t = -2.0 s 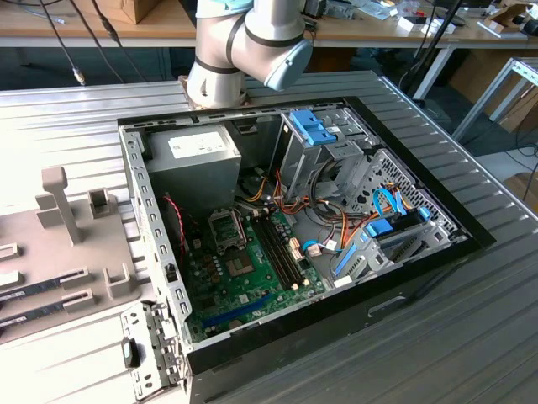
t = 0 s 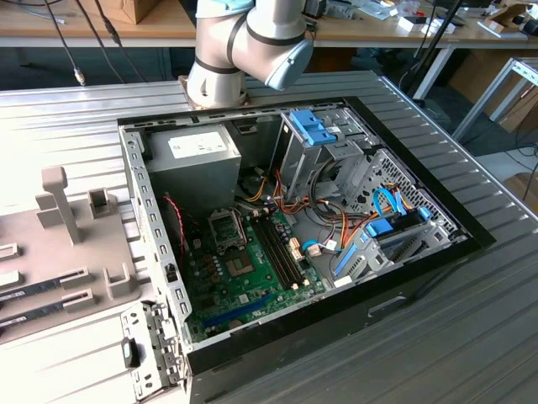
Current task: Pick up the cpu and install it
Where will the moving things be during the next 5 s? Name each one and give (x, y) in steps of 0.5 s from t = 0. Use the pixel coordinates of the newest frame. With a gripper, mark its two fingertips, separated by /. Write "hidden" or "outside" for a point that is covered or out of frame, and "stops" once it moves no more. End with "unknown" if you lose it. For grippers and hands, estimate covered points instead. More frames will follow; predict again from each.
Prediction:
gripper: outside outside outside outside outside outside outside outside (3, 119)/outside (11, 118)/outside (17, 117)/outside

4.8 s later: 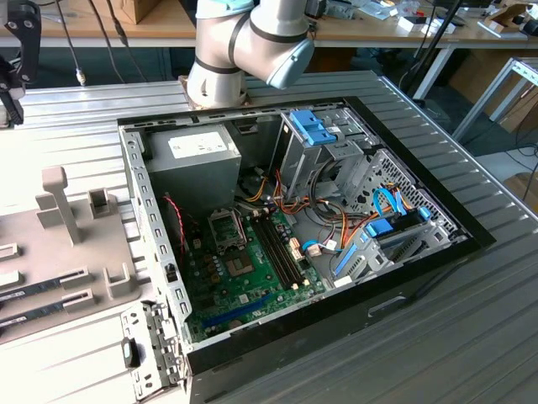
silver CPU chip: (0, 117) (1, 116) (5, 115) (11, 115) (20, 114) (26, 114) (32, 113) (38, 113) (45, 113) (52, 112) (60, 112)
gripper: (15, 118)/outside (22, 117)/outside (31, 116)/outside (38, 116)/outside (44, 115)/outside (50, 115)/(5, 119) (56, 114)/(11, 119) (61, 114)/(17, 118) (68, 113)/(25, 118) (75, 113)/(32, 117) (82, 112)/(39, 116)

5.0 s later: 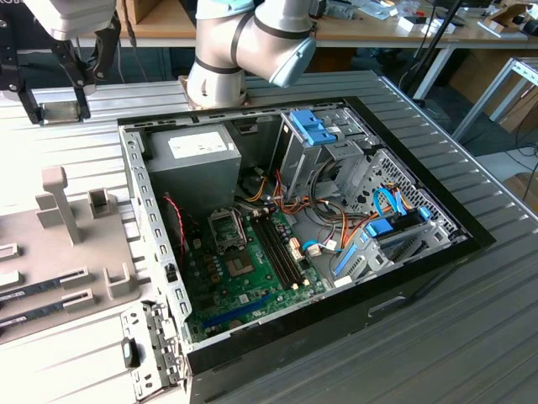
silver CPU chip: (60, 112) (68, 111) (76, 111) (85, 110) (92, 109) (98, 108) (103, 108) (122, 107) (135, 106) (140, 105) (145, 105)
gripper: (82, 112)/(39, 116) (91, 111)/(50, 116) (98, 111)/(57, 115) (106, 110)/(65, 114) (113, 110)/(73, 114) (119, 109)/(79, 113) (124, 109)/(85, 113) (149, 107)/(112, 110) (154, 106)/(117, 110) (158, 106)/(122, 110) (163, 106)/(127, 109)

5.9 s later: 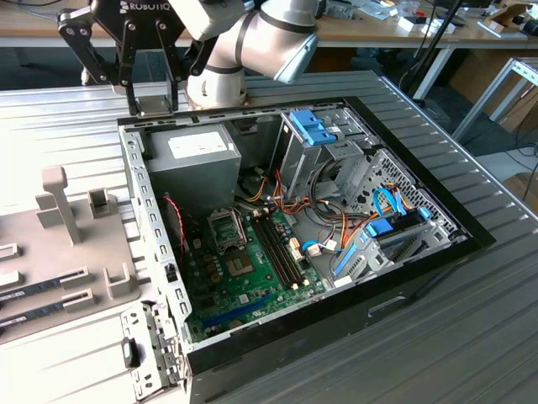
silver CPU chip: (153, 104) (157, 104) (161, 104) (167, 104) (173, 104) (178, 103) (183, 103) (188, 102) (192, 102) (198, 102) (204, 102)
gripper: (170, 105)/(135, 109) (175, 105)/(140, 109) (179, 105)/(144, 108) (183, 105)/(149, 108) (189, 104)/(155, 108) (194, 104)/(161, 107) (200, 104)/(167, 107) (204, 103)/(172, 107) (209, 103)/(176, 106) (213, 103)/(182, 106) (218, 102)/(187, 106)

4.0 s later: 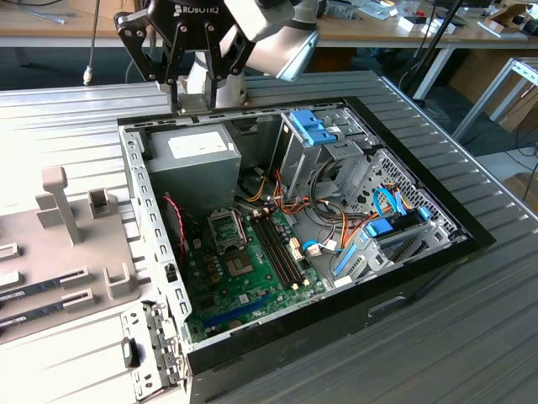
silver CPU chip: (192, 102) (198, 102) (204, 102) (210, 101) (216, 100) (221, 100) (226, 100) (232, 100) (237, 99) (242, 99) (247, 99)
gripper: (209, 103)/(176, 106) (213, 103)/(182, 106) (218, 102)/(187, 106) (224, 102)/(193, 105) (228, 102)/(198, 105) (236, 101)/(206, 104) (243, 101)/(213, 104) (247, 101)/(218, 104) (251, 100)/(222, 103) (255, 100)/(227, 103) (261, 100)/(233, 103)

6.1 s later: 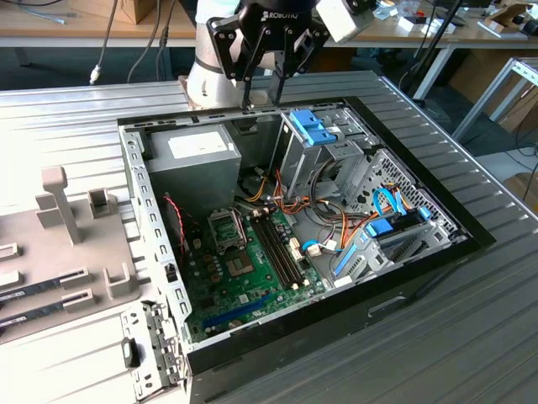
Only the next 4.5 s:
silver CPU chip: (260, 98) (267, 98) (272, 97) (277, 97) (283, 97) (288, 96) (294, 96) (297, 96) (300, 97) (305, 97)
gripper: (272, 99)/(245, 102) (278, 99)/(251, 102) (284, 98)/(258, 101) (289, 98)/(263, 101) (294, 98)/(269, 101) (299, 98)/(274, 100) (303, 98)/(278, 100) (307, 97)/(283, 100) (311, 97)/(286, 100) (315, 97)/(291, 100)

